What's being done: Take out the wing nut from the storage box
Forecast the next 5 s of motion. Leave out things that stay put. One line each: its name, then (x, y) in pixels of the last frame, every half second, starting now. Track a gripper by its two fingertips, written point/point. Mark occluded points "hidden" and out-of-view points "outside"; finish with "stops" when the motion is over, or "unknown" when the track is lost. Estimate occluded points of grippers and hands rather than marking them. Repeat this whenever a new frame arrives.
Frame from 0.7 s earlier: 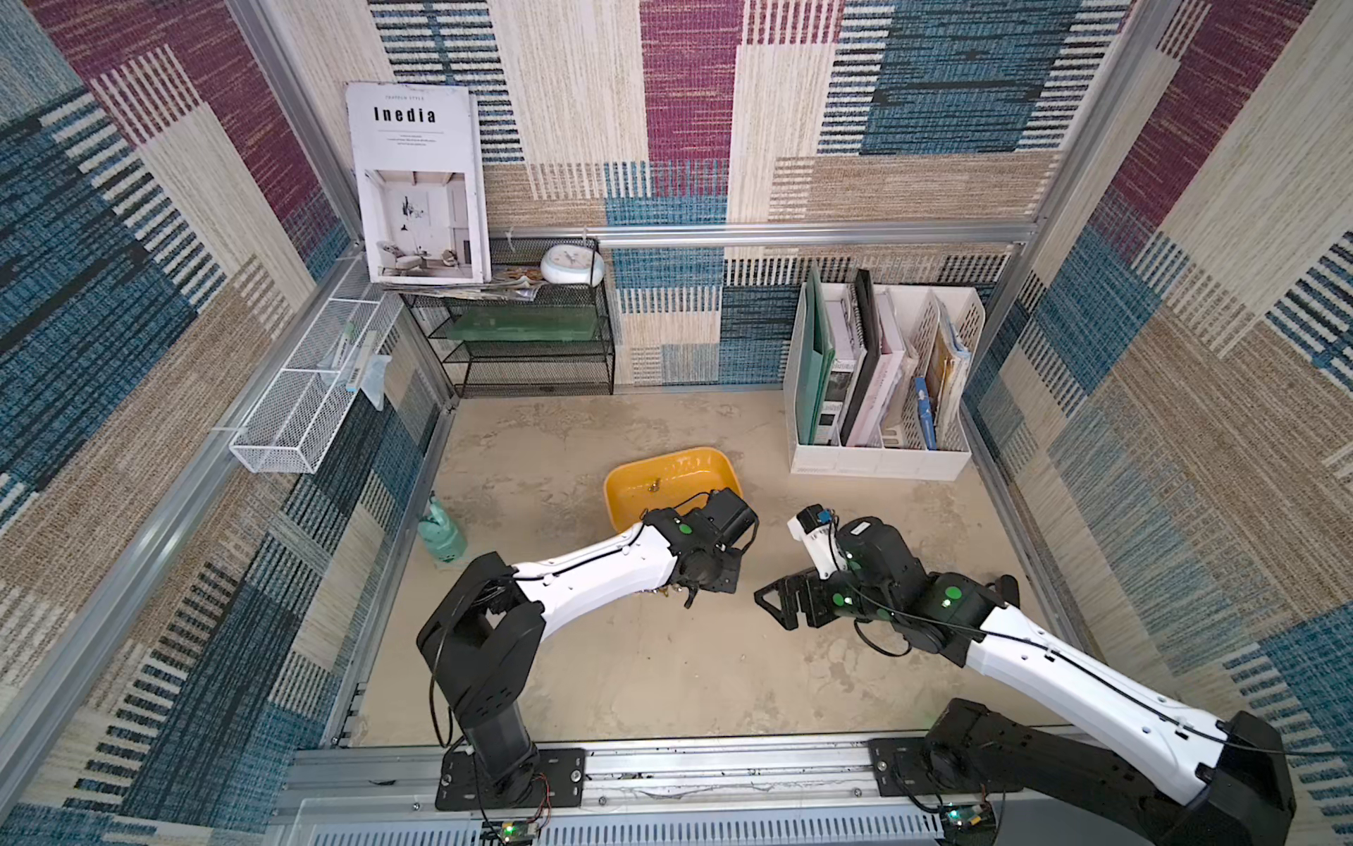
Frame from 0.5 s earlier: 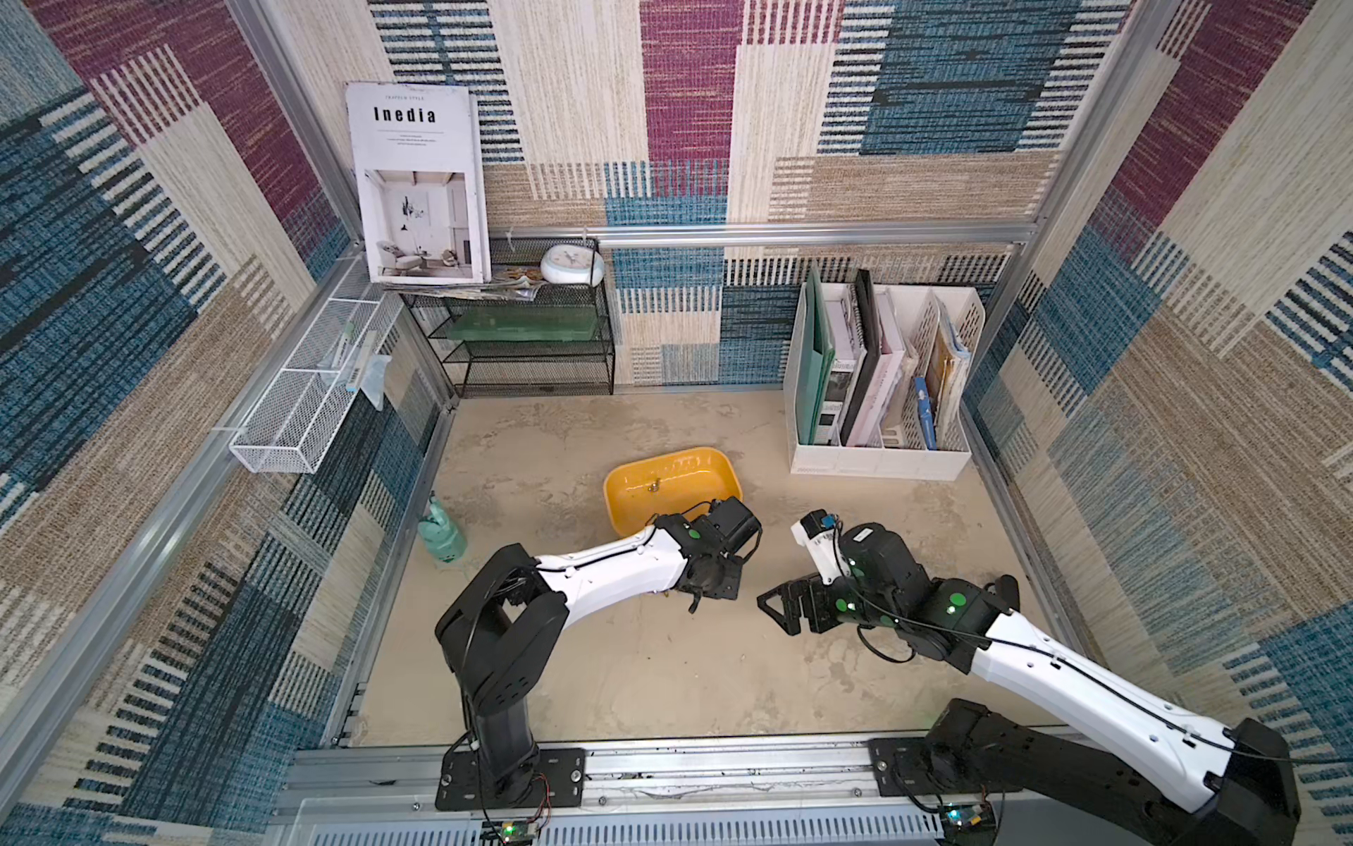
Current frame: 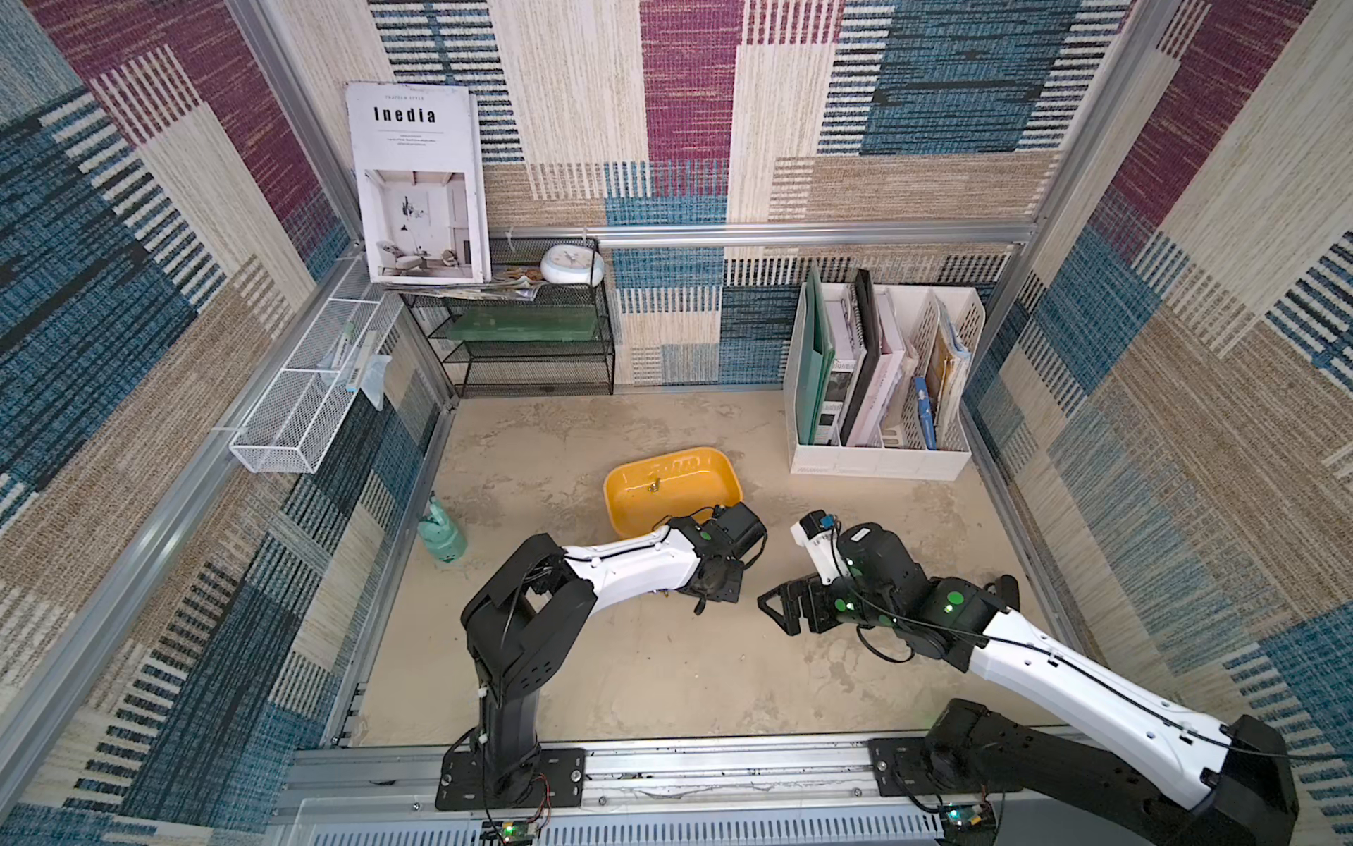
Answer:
robot's left gripper: (712, 586)/(715, 586) (703, 587)/(716, 590) (701, 555)/(723, 559) (646, 506)/(701, 507) (631, 490)/(674, 490) (640, 490)/(660, 490) (646, 488)/(659, 488) (651, 489)/(655, 489) (665, 493)/(668, 493) (709, 538)/(712, 539) (733, 575)/(736, 576)
robot's right gripper: (759, 603)/(802, 587) (758, 603)/(801, 588) (754, 595)/(798, 580) (730, 566)/(772, 549) (710, 544)/(754, 526) (700, 532)/(745, 514) (700, 528)/(744, 510) (702, 528)/(746, 510) (714, 547)/(757, 527) (747, 591)/(789, 572) (764, 610)/(805, 592)

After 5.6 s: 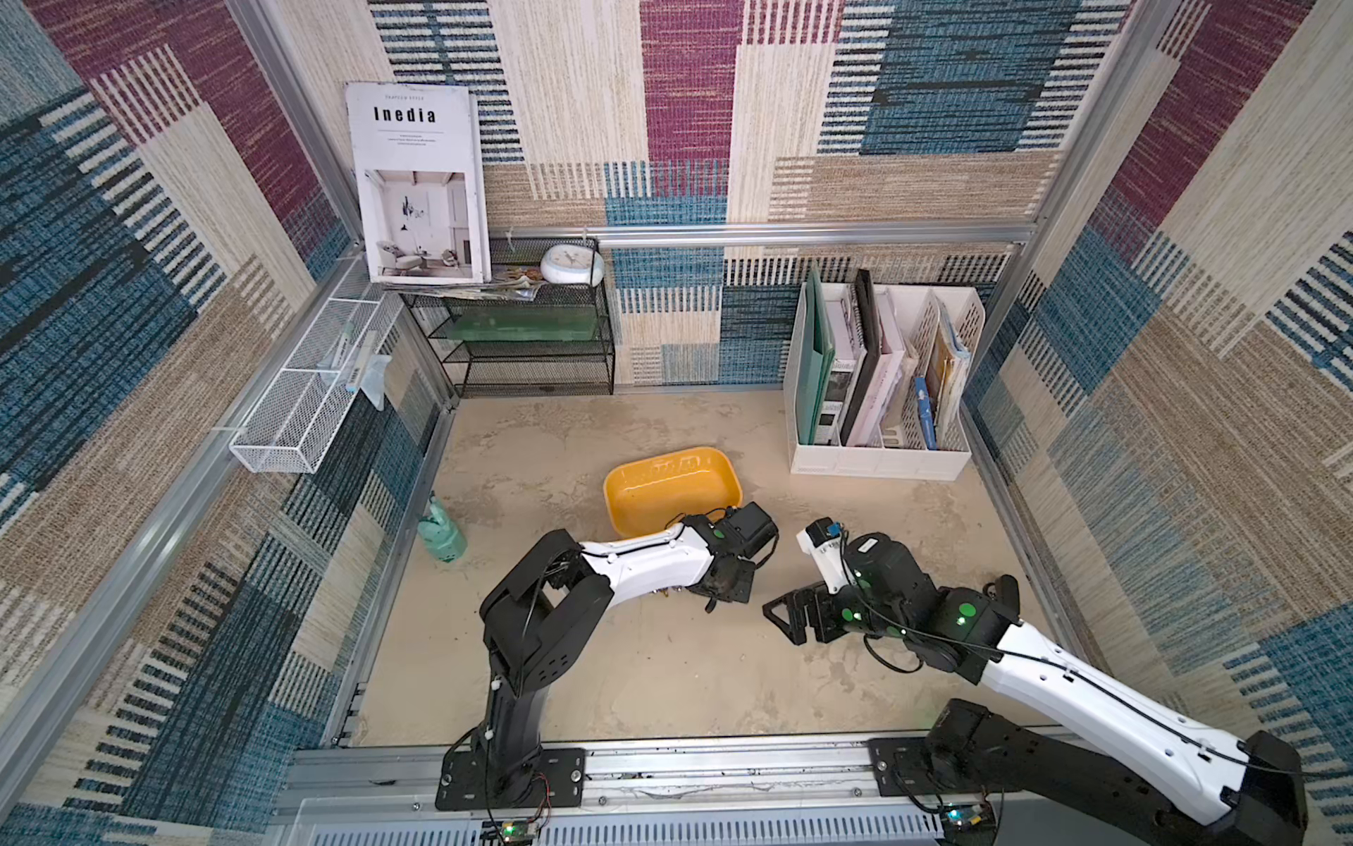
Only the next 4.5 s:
robot's left gripper: (723, 587)/(727, 588) (723, 576)/(738, 579) (690, 525)/(741, 530) (597, 505)/(654, 499) (507, 533)/(562, 519) (488, 539)/(542, 527) (498, 521)/(551, 512) (507, 515)/(560, 509) stops
robot's right gripper: (764, 611)/(807, 594) (767, 609)/(809, 593) (775, 589)/(823, 578) (823, 531)/(883, 532) (861, 500)/(919, 504) (880, 497)/(937, 502) (893, 496)/(949, 505) (890, 495)/(946, 503) stops

